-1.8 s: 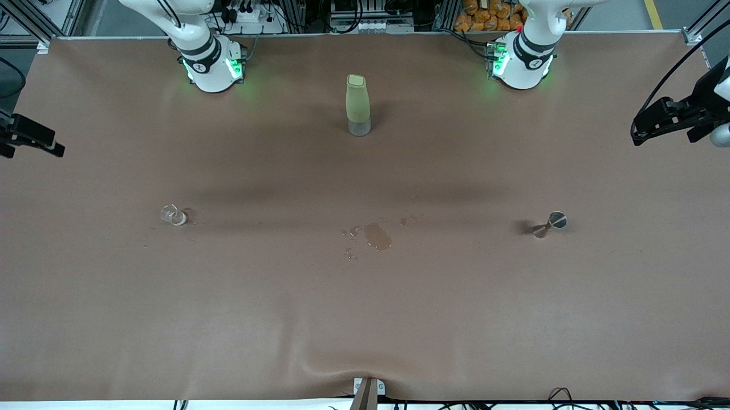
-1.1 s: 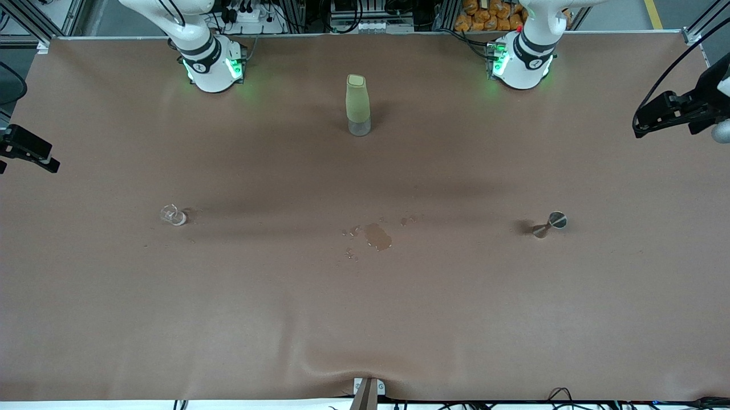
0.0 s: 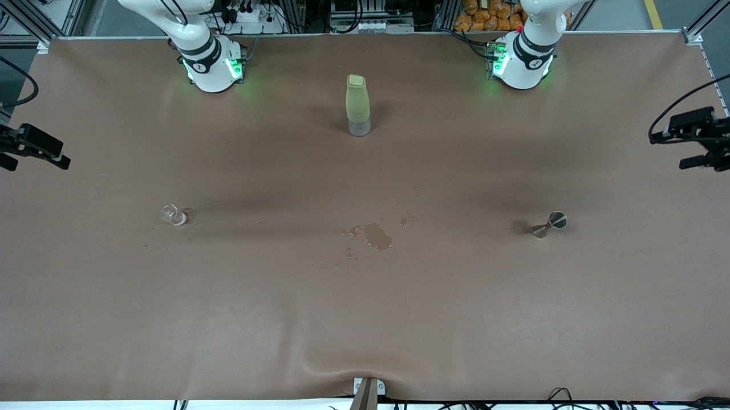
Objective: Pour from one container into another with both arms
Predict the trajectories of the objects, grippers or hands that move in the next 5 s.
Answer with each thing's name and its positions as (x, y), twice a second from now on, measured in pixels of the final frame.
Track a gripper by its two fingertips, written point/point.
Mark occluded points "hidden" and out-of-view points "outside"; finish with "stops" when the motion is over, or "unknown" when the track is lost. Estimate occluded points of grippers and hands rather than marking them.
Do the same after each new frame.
robot's left gripper: (651, 142)/(678, 165) (632, 167)/(641, 197) (600, 185)/(600, 216) (576, 196)/(576, 228) (566, 207)/(568, 238) (558, 211)/(560, 239) (554, 214)/(555, 238) (547, 215)/(547, 237) (542, 217)/(542, 234) (542, 220)/(543, 234) (542, 223)/(542, 231)
robot's right gripper: (19, 166)/(68, 165) (8, 152)/(57, 142) outside/(40, 119) (12, 162)/(32, 124) (17, 173)/(32, 136) (65, 200)/(76, 166) (99, 221)/(110, 191) (129, 229)/(141, 201) (146, 227)/(158, 201) (148, 225)/(161, 198) (152, 226)/(166, 200)

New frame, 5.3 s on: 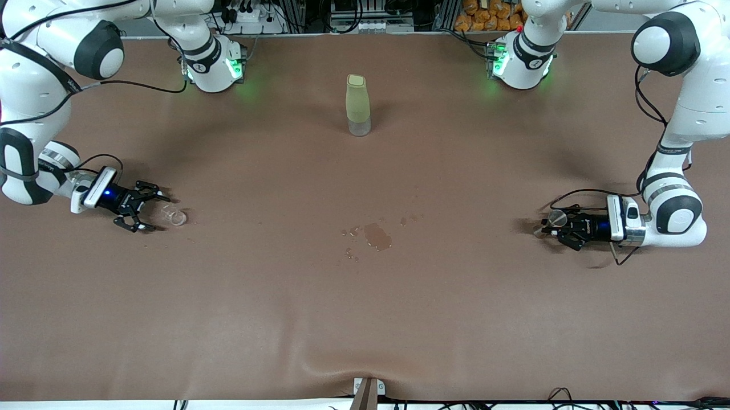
small clear glass beaker: (173, 215) (173, 215) (173, 215) (175, 215) (177, 215) (181, 217) (170, 212) (171, 199) (206, 195) (257, 197) (303, 198)
steel double-cone jigger: (551, 223) (523, 228) (495, 232) (438, 235) (371, 238) (352, 242) (338, 237) stops
robot's left gripper: (542, 223)/(542, 230) (536, 225)/(536, 232) (495, 230)/(495, 237) (424, 238)/(423, 245) (364, 238)/(364, 245) (347, 241)/(347, 249) (333, 238)/(334, 245) (335, 241)/(335, 248) (337, 245)/(338, 252) (333, 242)/(334, 250) (332, 240)/(333, 248)
robot's right gripper: (155, 228)/(169, 202) (159, 230)/(173, 204) (171, 234)/(185, 208) (183, 232)/(192, 216) (195, 226)/(197, 222) (207, 224)/(208, 220) (197, 219)/(198, 214) (197, 203)/(198, 197) (236, 201)/(236, 195) (289, 203)/(290, 196) (335, 202)/(336, 196)

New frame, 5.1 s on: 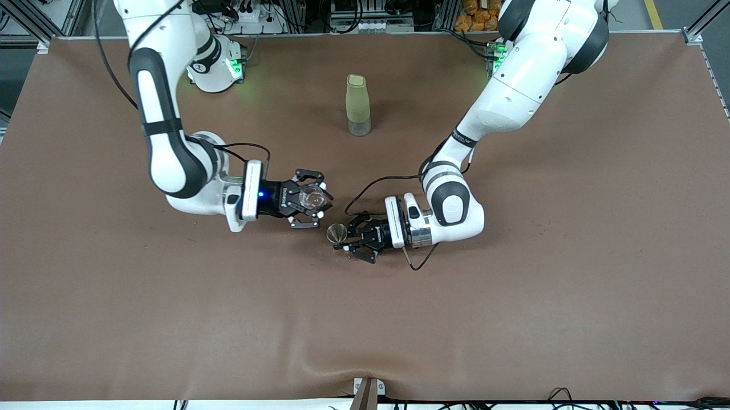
small clear glass beaker: (313, 198) (321, 202) (330, 205) stops
robot's right gripper: (342, 203)/(342, 197) (359, 209)/(360, 203) (361, 210)/(362, 204) (361, 205)/(362, 199) (361, 203)/(361, 197) (362, 201)/(362, 195) stops

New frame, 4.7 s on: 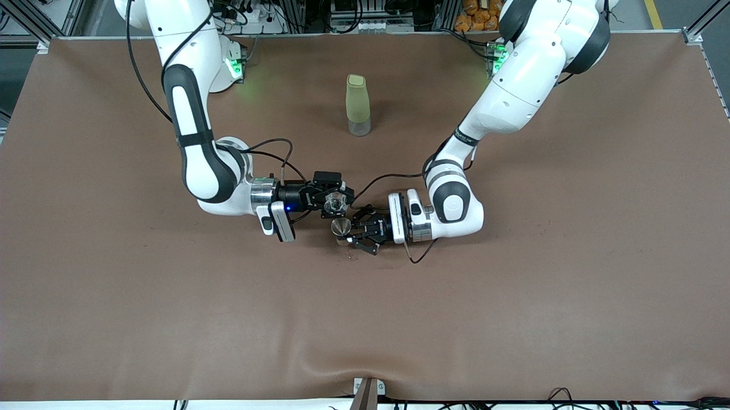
small clear glass beaker: (335, 204) (335, 205) (335, 205) (335, 206) (335, 206) (336, 207) (332, 208) (328, 209) (291, 207) (247, 208) (205, 211)
steel double-cone jigger: (342, 232) (340, 231) (339, 229) (339, 229) (339, 229) (340, 230) (341, 232) (342, 233) (371, 242) (421, 240) (478, 227)
robot's left gripper: (336, 231)/(336, 238) (334, 229)/(335, 237) (333, 228)/(334, 235) (334, 228)/(334, 236) (334, 229)/(334, 236) (334, 229)/(335, 236) (335, 230)/(335, 237) (336, 231)/(337, 238) (361, 246)/(362, 254) (414, 246)/(414, 254) (471, 221)/(470, 228)
robot's right gripper: (363, 196)/(363, 192) (363, 196)/(363, 192) (364, 195)/(363, 193) (363, 195)/(363, 193) (363, 195)/(363, 193) (364, 195)/(363, 194) (363, 197)/(362, 195) (359, 200)/(358, 196) (322, 199)/(321, 193) (279, 211)/(278, 205) (227, 217)/(228, 212)

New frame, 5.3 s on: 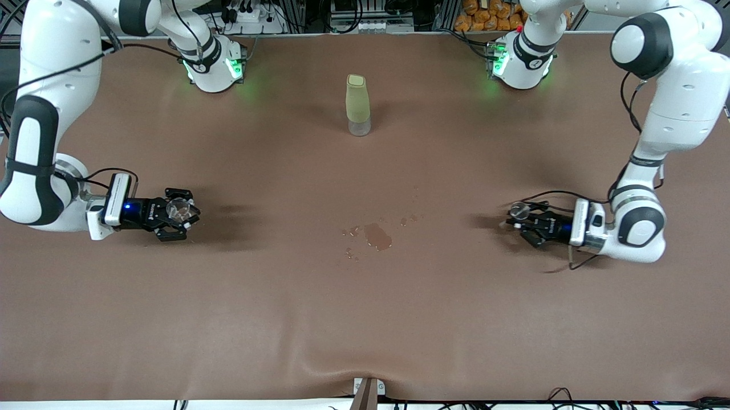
small clear glass beaker: (179, 211) (181, 213) (183, 216) (186, 219) (191, 222) stops
steel double-cone jigger: (516, 216) (524, 215) (532, 214) stops
robot's left gripper: (507, 214)/(505, 220) (530, 215)/(529, 222) (529, 213)/(529, 219) (532, 209)/(530, 219) (539, 201)/(536, 229) (578, 205)/(576, 235) (622, 207)/(625, 239) (577, 197)/(591, 226) (507, 184)/(535, 208) (518, 158)/(558, 180) (556, 168)/(600, 186)
robot's right gripper: (206, 217)/(207, 212) (195, 221)/(196, 216) (203, 222)/(204, 217) (205, 227)/(206, 223) (212, 227)/(213, 223) (205, 236)/(209, 215) (177, 242)/(182, 213) (126, 244)/(130, 212) (72, 224)/(82, 191) (35, 180)/(62, 154) (47, 147)/(88, 132)

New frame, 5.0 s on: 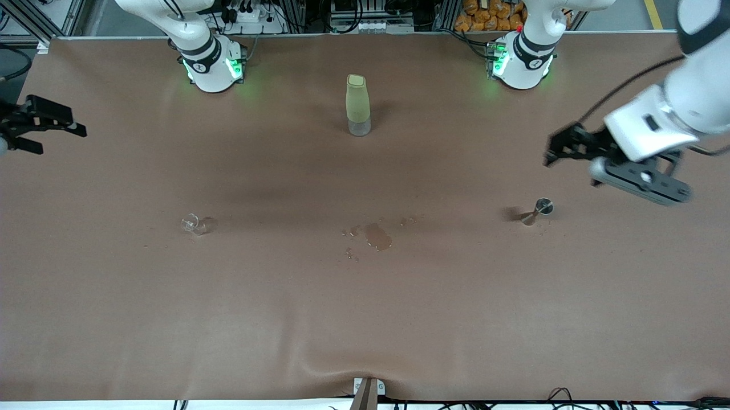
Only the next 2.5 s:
robot's left gripper: (547, 164)/(591, 181) (612, 191)/(659, 209) (642, 181)/(691, 184) (655, 163)/(704, 157) (637, 150)/(686, 145) (615, 148)/(663, 145)
robot's right gripper: (45, 149)/(86, 133) (52, 140)/(98, 130) (34, 149)/(84, 141) (15, 150)/(66, 144) (20, 149)/(70, 146) (32, 149)/(82, 145)

